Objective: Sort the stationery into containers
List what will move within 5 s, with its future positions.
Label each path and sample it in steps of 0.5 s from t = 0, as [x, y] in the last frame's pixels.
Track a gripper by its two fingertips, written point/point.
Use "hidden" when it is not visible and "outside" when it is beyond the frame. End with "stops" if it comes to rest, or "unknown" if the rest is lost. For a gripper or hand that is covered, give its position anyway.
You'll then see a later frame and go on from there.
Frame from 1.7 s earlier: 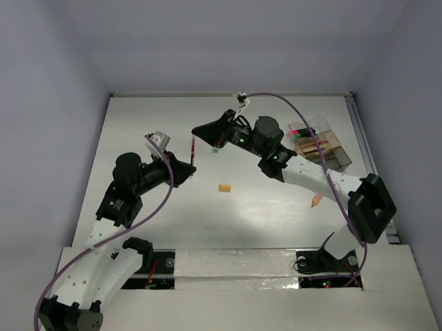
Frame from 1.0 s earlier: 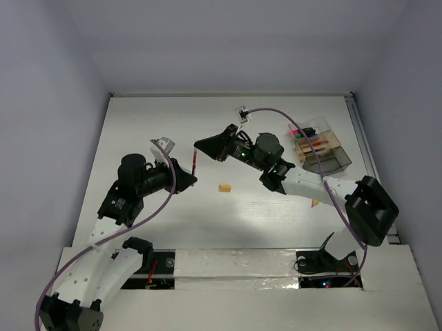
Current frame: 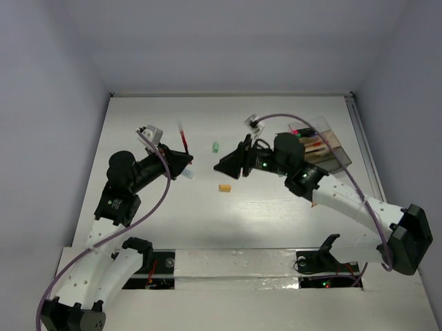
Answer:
red pen: [184, 143] [188, 146] [191, 150] [193, 152] [193, 152] [196, 157] [197, 164] [196, 165] [207, 155] [262, 138] [311, 132]
left gripper: [193, 157]/[191, 159] [197, 159]/[194, 162] [200, 162]/[198, 165] [201, 163]/[199, 166] [201, 164]/[199, 167] [201, 168]/[199, 171] [201, 175]/[199, 178] [201, 176]/[199, 179] [205, 169]/[203, 171] [196, 161]/[206, 170] [190, 159]/[209, 173]
right gripper: [213, 168]/[237, 179] [200, 151]/[223, 163] [188, 135]/[210, 148] [181, 131]/[203, 143] [180, 134]/[198, 143] [184, 137]/[187, 140] [188, 144]/[191, 147] [187, 144]/[189, 146] [202, 133]/[203, 136] [266, 120]/[268, 124] [321, 119]/[322, 123]

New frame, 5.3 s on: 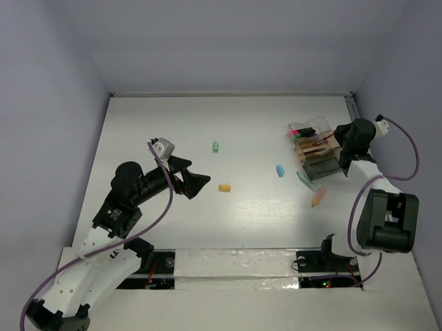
red pen: [325, 139] [317, 145] [314, 146] hidden hidden [314, 148] stops
orange highlighter: [318, 197] [318, 197] [318, 197] [318, 197] [318, 197] [319, 196] [320, 196] [312, 194] [290, 189] [239, 182] [224, 181]
left gripper: [192, 162]/[211, 178] [189, 162]/[209, 177] [186, 160]/[207, 173] [183, 158]/[205, 170] [181, 159]/[203, 172] [177, 162]/[199, 178] [173, 163]/[195, 180] [174, 163]/[197, 180] [184, 161]/[206, 177] [198, 152]/[220, 173] [202, 152]/[221, 171]
right gripper: [334, 131]/[335, 134] [328, 131]/[331, 139] [305, 133]/[313, 145] [273, 151]/[281, 159] [294, 180]/[309, 192] [314, 185]/[334, 206] [312, 191]/[326, 204] [305, 192]/[315, 202] [284, 191]/[290, 196] [239, 189]/[244, 192] [224, 186]/[229, 189]

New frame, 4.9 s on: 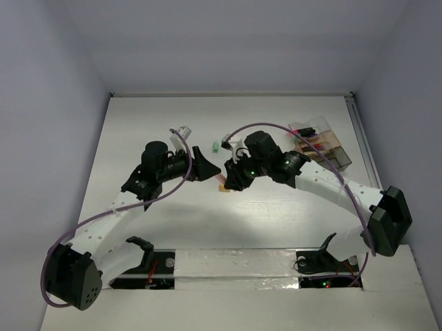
orange highlighter: [224, 181] [222, 181] [219, 176] [207, 163] [206, 161] [206, 163] [209, 162] [217, 172] [222, 190] [218, 187] [216, 185]
left gripper: [198, 148]/[221, 170] [218, 170]/[219, 172] [213, 165]/[212, 168] [197, 157]/[199, 159] [193, 155]/[196, 157] [194, 156]/[196, 159] [195, 159]/[201, 165] [201, 168]/[209, 180] [208, 181]/[214, 193] [214, 192]/[217, 199] [216, 196]/[219, 200]
right gripper: [224, 186]/[229, 190] [221, 185]/[226, 189] [220, 168]/[224, 186] [228, 158]/[216, 172] [217, 160]/[205, 171] [211, 160]/[203, 170] [210, 164]/[209, 167] [221, 173]/[222, 176] [226, 191]/[228, 194] [220, 189]/[222, 192] [220, 183]/[220, 193]

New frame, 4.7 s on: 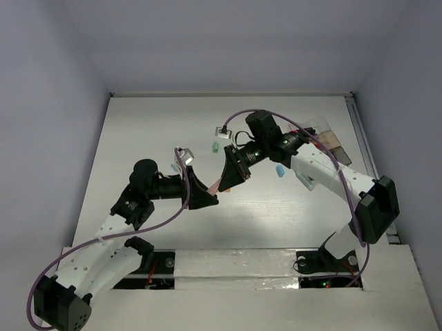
orange highlighter: [216, 185] [216, 184] [213, 178] [195, 155] [181, 144] stops
left gripper: [216, 197]/[219, 202] [217, 195]/[219, 199] [214, 189]/[216, 193] [202, 167]/[200, 170] [191, 156]/[189, 159] stops
right gripper: [218, 188]/[220, 192] [222, 179]/[220, 194] [225, 175]/[223, 195] [228, 187]/[236, 191] [221, 189]/[232, 191] [218, 203]/[235, 197] [217, 198]/[232, 192] [217, 192]/[229, 187] [216, 188]/[227, 185] [217, 185]/[224, 182] [218, 183]/[226, 182]

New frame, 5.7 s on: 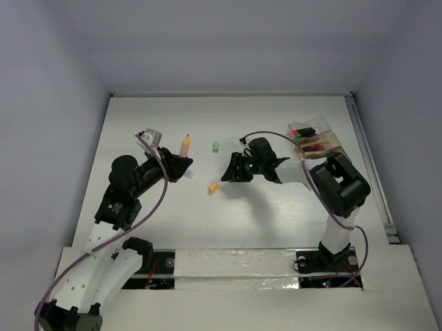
orange cap: [213, 188] [214, 189] [215, 189] [217, 189] [218, 190] [217, 191] [218, 190] hidden [198, 119] [188, 124] [183, 128]
right gripper: [221, 180]/[230, 181] [218, 189]/[228, 189] [214, 199]/[226, 197] [211, 197]/[224, 193] [209, 195]/[222, 190] [211, 196]/[220, 191] [215, 193]/[220, 189] [211, 151]/[218, 161] [195, 116]/[198, 123] [183, 120]/[187, 125] [179, 123]/[183, 129]

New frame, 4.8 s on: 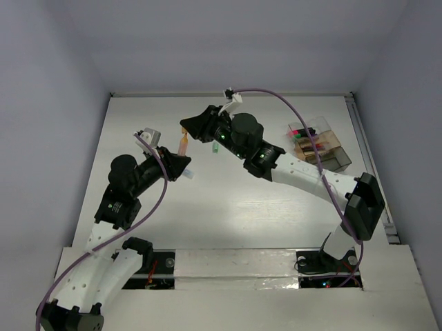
orange highlighter: [182, 147] [180, 147] [177, 147] [173, 148] [175, 154] [178, 161] [182, 170] [187, 177] [193, 184] [274, 156] [323, 139]
orange cap: [184, 127] [181, 130] [178, 133] [173, 137] [175, 143] [179, 150] [184, 160] [189, 165] [195, 169] hidden hidden
left gripper: [191, 158]/[189, 161] [189, 158]/[187, 161] [186, 157]/[184, 161] [183, 159]/[181, 161] [185, 165]/[183, 167] [187, 174]/[185, 177] [189, 183]/[187, 185] [181, 172]/[189, 178] [171, 156]/[192, 166] [179, 160]/[200, 173] [184, 162]/[204, 177]
right gripper: [180, 122]/[184, 128] [176, 125]/[180, 130] [173, 128]/[177, 133] [168, 132]/[171, 137] [170, 138]/[174, 143] [174, 147]/[178, 151] [179, 157]/[182, 161] [185, 163]/[188, 166] [191, 168]/[194, 171] [276, 145]/[279, 150] [327, 132]/[329, 137]

